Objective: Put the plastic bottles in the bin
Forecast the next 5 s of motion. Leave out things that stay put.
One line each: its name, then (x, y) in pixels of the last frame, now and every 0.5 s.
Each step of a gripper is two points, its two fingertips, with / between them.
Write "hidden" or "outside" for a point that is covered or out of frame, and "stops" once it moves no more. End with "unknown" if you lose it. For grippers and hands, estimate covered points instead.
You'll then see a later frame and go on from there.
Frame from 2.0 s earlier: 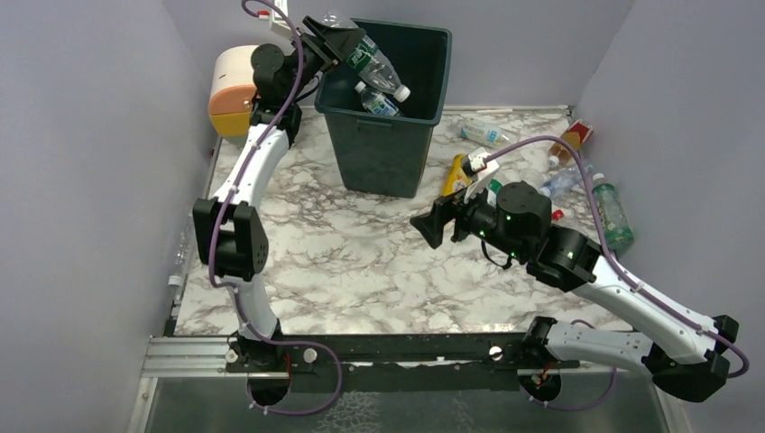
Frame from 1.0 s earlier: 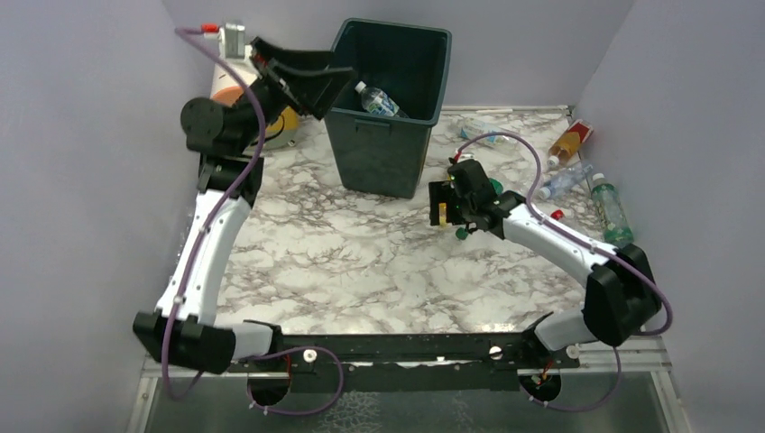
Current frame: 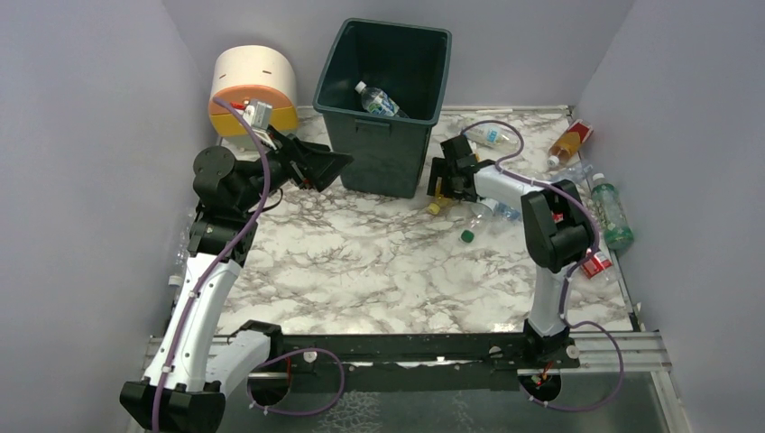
yellow bottle: (453, 182) (459, 186) (458, 185) (449, 178) (440, 171) (402, 181) (382, 186) (387, 145) (385, 78) (361, 52) (363, 43)
left gripper: (353, 158)/(331, 147) (355, 162)/(333, 151) (361, 168)/(339, 157) (370, 175)/(350, 165) (380, 183)/(360, 173) (384, 181)/(364, 172) (386, 174)/(366, 165) (391, 134)/(372, 126) (392, 64)/(372, 57) (371, 26)/(352, 21) (367, 10)/(349, 7)
right gripper: (434, 158)/(429, 195) (449, 169)/(445, 203) (454, 181)/(455, 209) (446, 193)/(458, 214) (439, 206)/(462, 218) (407, 219)/(433, 227) (387, 227)/(414, 236) (398, 220)/(425, 233) (423, 214)/(445, 232) (435, 226)/(450, 240) (441, 224)/(453, 236)

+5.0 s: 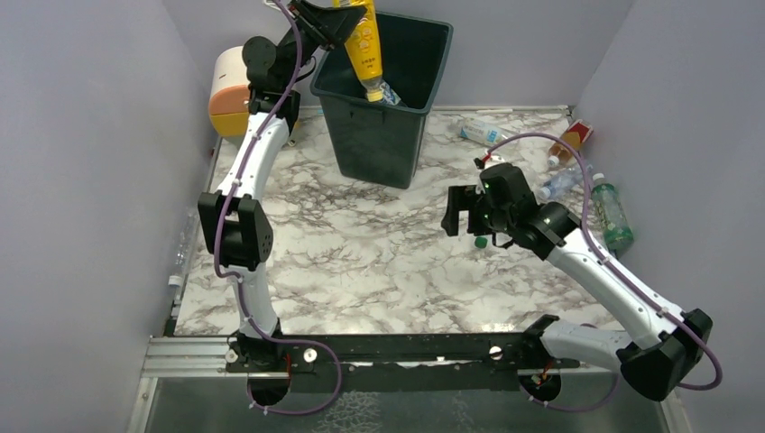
clear bottle with green cap and green-white label: (494, 212) (490, 208) (486, 202) (485, 201) (484, 201) (481, 200) (478, 201) (472, 208) (441, 228) (422, 213) (396, 199)
left gripper: (367, 10)/(349, 7) (374, 37)/(354, 32) (367, 35)/(347, 26) (362, 35)/(342, 27) (354, 47)/(335, 41) (343, 108)/(323, 100) (343, 132)/(324, 125) (345, 139)/(326, 132) (343, 147)/(324, 141) (345, 159)/(326, 153) (349, 170)/(331, 162)
right gripper: (441, 224)/(453, 236) (471, 184)/(463, 222) (471, 177)/(461, 215) (469, 177)/(459, 215) (468, 179)/(458, 218) (465, 189)/(458, 224) (462, 224)/(474, 235) (456, 235)/(471, 244) (436, 261)/(454, 264) (423, 258)/(440, 263) (404, 250)/(420, 259)

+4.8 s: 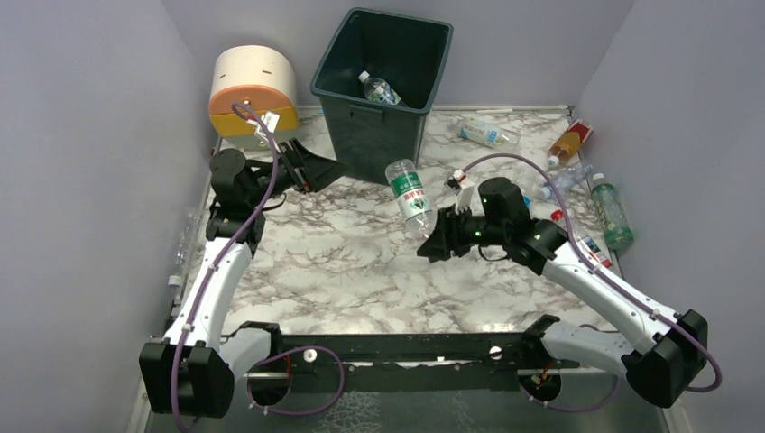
clear bottle with green cap and green-white label: (412, 202) (375, 195) (352, 196) (349, 194) (351, 184) (356, 140) (362, 80) (360, 51) (353, 57) (342, 255) (350, 283)
left gripper: (347, 166)/(327, 159) (351, 173)/(335, 166) (356, 177)/(339, 169) (356, 178)/(339, 169) (357, 167)/(339, 159) (359, 119)/(340, 111) (362, 56)/(343, 50) (359, 20)/(341, 15) (355, 4)/(336, 1) (369, 18)/(349, 15) (327, 117)/(307, 111)
right gripper: (417, 252)/(434, 261) (387, 248)/(404, 256) (362, 251)/(381, 258) (358, 252)/(384, 261) (362, 250)/(393, 261) (382, 251)/(412, 268) (389, 264)/(418, 278) (393, 270)/(420, 283) (393, 273)/(421, 285) (393, 273)/(421, 285) (369, 237)/(369, 281)

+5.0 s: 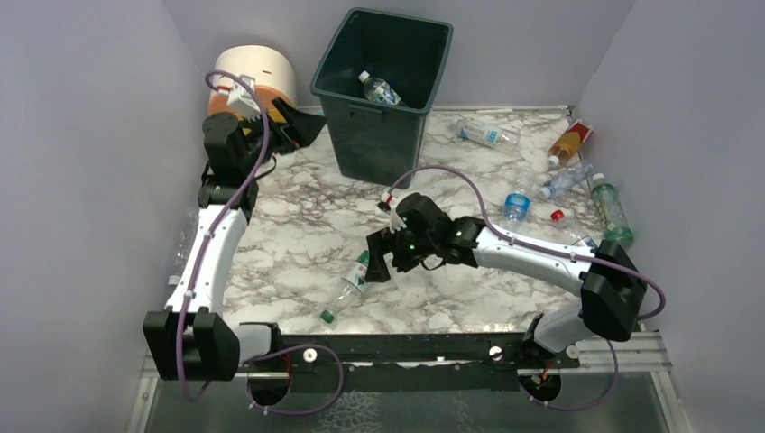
clear bottle with green cap and green-white label: (350, 283) (343, 270) (336, 256) (338, 247) (356, 252) (362, 248) (358, 239) (362, 237) (368, 238) (373, 235) (370, 231)
left gripper: (326, 118)/(306, 112) (328, 155)/(303, 138) (330, 192)/(299, 164) (329, 215)/(299, 180) (330, 218)/(302, 184) (343, 229)/(318, 194) (354, 235)/(329, 201) (355, 224)/(323, 191) (353, 219)/(320, 185) (355, 212)/(325, 186) (360, 204)/(338, 193)
right gripper: (368, 237)/(368, 281) (359, 236)/(360, 281) (349, 235)/(352, 280) (348, 233)/(350, 278) (354, 230)/(355, 274) (356, 219)/(355, 263) (358, 209)/(354, 252) (359, 204)/(356, 245) (356, 202)/(355, 239) (359, 201)/(356, 234) (365, 204)/(354, 232)

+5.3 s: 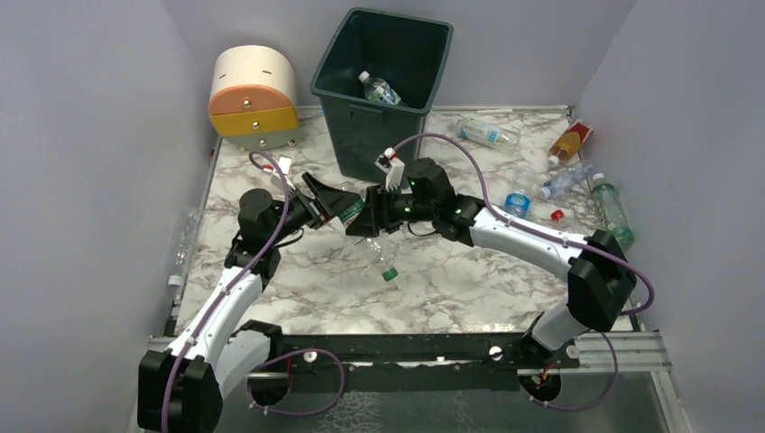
clear bottle with green cap and green-white label: (365, 232) (364, 222) (366, 163) (372, 66) hidden hidden hidden hidden hidden hidden hidden
clear bottle with bright blue label: (515, 211) (515, 211) (515, 211) hidden hidden hidden (515, 209) (514, 206) (512, 203) (510, 202) (498, 205)
left gripper: (361, 199)/(342, 191) (360, 190)/(342, 183) (361, 132)/(342, 124) (358, 31)/(340, 25) (359, 29)/(340, 24) (360, 26)/(340, 22) (360, 53)/(338, 48) (357, 124)/(333, 116) (354, 187)/(328, 176) (356, 190)/(330, 179) (367, 198)/(340, 183)
right gripper: (361, 206)/(347, 234) (363, 211)/(356, 237) (386, 230)/(415, 246) (415, 240)/(440, 259) (421, 233)/(440, 250) (427, 227)/(440, 241) (442, 211)/(448, 228) (471, 181)/(468, 208) (496, 155)/(486, 191) (498, 161)/(488, 195) (494, 178)/(486, 207)

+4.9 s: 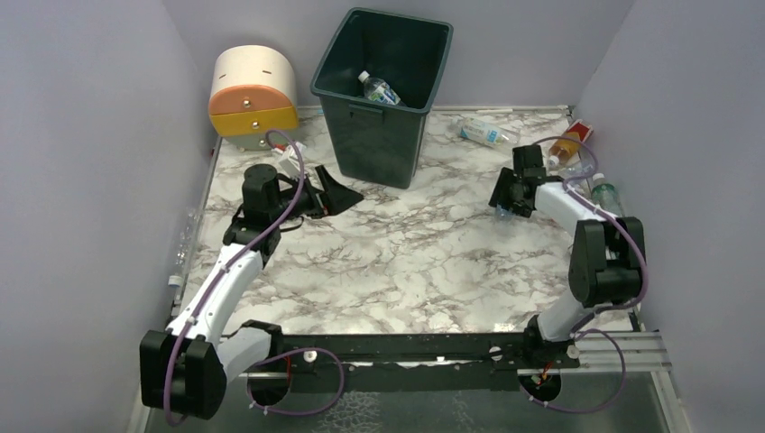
clear bottle with bright blue label: (504, 206) (452, 198) (413, 219) (400, 222) (396, 211) (399, 183) (394, 169) (363, 199) (336, 221) (315, 243) (299, 253)
left gripper: (363, 197)/(337, 182) (390, 205)/(366, 190) (394, 197)/(372, 186) (393, 194)/(373, 184) (393, 180)/(374, 170) (397, 147)/(378, 138) (391, 104)/(371, 96) (358, 29)/(337, 25) (331, 83)/(306, 77) (325, 192)/(290, 177) (305, 220)/(264, 255)
right gripper: (501, 173)/(490, 205) (440, 210)/(459, 221) (403, 241)/(429, 246) (390, 247)/(417, 251) (393, 245)/(422, 254) (418, 238)/(450, 257) (434, 236)/(468, 261) (425, 248)/(455, 267) (397, 240)/(413, 259) (364, 200)/(359, 243) (348, 209)/(344, 255)

